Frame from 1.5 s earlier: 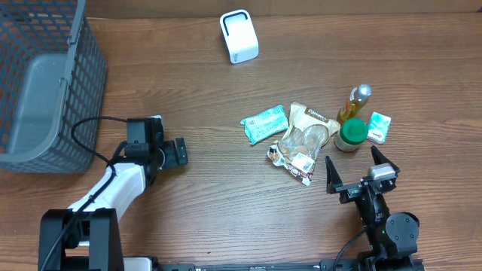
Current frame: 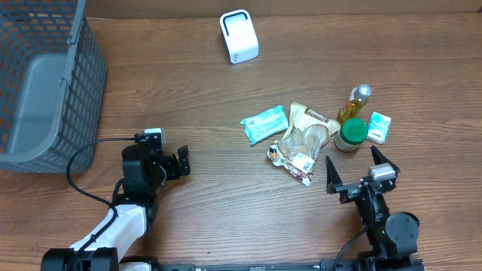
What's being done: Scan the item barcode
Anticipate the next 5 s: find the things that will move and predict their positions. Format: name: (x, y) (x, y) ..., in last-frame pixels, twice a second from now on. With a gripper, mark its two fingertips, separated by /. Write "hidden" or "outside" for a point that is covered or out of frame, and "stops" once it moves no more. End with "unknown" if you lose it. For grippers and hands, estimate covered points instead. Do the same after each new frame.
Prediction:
robot's left gripper: (155, 151)/(187, 149) (163, 154)/(195, 160) (158, 162)/(191, 169) (151, 170)/(186, 175) (142, 166)/(179, 170) (136, 162)/(175, 164) (130, 157)/(171, 160) stops

